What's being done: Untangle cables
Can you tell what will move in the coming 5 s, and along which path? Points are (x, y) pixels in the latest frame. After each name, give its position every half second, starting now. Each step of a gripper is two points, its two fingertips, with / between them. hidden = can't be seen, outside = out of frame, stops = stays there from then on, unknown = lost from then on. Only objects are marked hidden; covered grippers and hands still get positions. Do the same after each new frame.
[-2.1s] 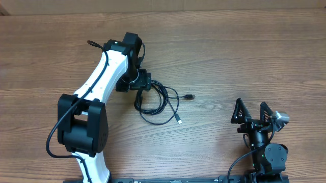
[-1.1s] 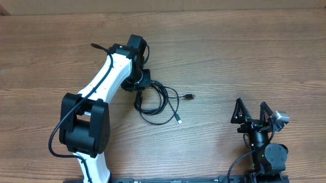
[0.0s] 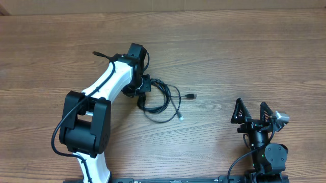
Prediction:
black cable bundle: (160, 99) (160, 90) (160, 91) (160, 91) (160, 91) (160, 91) (161, 95) stops
robot's left gripper: (142, 93)/(143, 93) (141, 84)/(145, 84) (138, 92)/(148, 91) (143, 93)/(148, 93) (145, 97)/(146, 97) (149, 97)/(149, 97) (160, 121)/(161, 121) (163, 115)/(176, 114) (141, 93)/(163, 90) (129, 89)/(151, 83) (129, 89)/(151, 83)

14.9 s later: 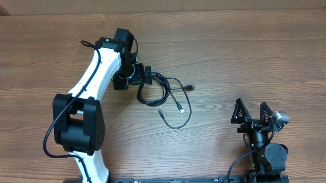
robot's left gripper: (129, 88)/(151, 83) (140, 84)/(140, 83) (138, 80)/(140, 80) (128, 80)/(150, 76) stops
robot's right gripper: (240, 100)/(261, 103) (243, 100)/(266, 102) (236, 78)/(260, 83) (222, 80)/(244, 84) (222, 80)/(244, 84) (222, 80)/(244, 84) (222, 80)/(243, 84) (218, 80)/(239, 86) (215, 82)/(235, 89) stops

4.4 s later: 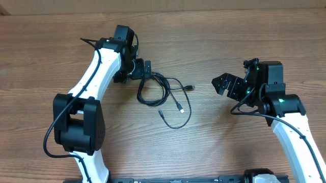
robot's left gripper: (128, 80)/(150, 76) (128, 80)/(150, 76) (128, 80)/(150, 76) (128, 80)/(150, 76) (128, 79)/(150, 76) (139, 85)/(139, 85) (140, 88)/(141, 88) (141, 89)/(144, 89) (143, 90)/(146, 90) (144, 92)/(144, 92) (146, 83)/(146, 83)
robot's right gripper: (214, 82)/(234, 90) (214, 82)/(234, 89) (214, 82)/(234, 89) (214, 82)/(234, 89) (213, 82)/(233, 89) (217, 98)/(217, 98) (207, 102)/(208, 103) (194, 107)/(196, 108) (189, 107)/(191, 107) (189, 106)/(191, 107) (187, 98)/(190, 100)

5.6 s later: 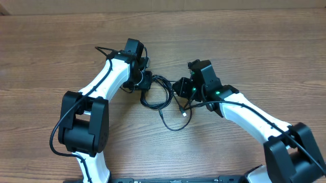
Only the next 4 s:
robot's left gripper: (143, 87)/(150, 87) (143, 89)/(150, 89) (144, 88)/(149, 88) (145, 88)/(148, 88) (145, 87)/(146, 87) (145, 87)/(147, 87) (144, 89)/(149, 89) (146, 93)/(149, 92) (149, 92)/(149, 92)
robot's right gripper: (174, 86)/(177, 87) (164, 89)/(168, 90) (165, 91)/(169, 92) (165, 93)/(165, 93) (175, 96)/(175, 96) (185, 110)/(186, 110) (184, 113)/(189, 116) (179, 101)/(184, 104) (179, 97)/(181, 99)

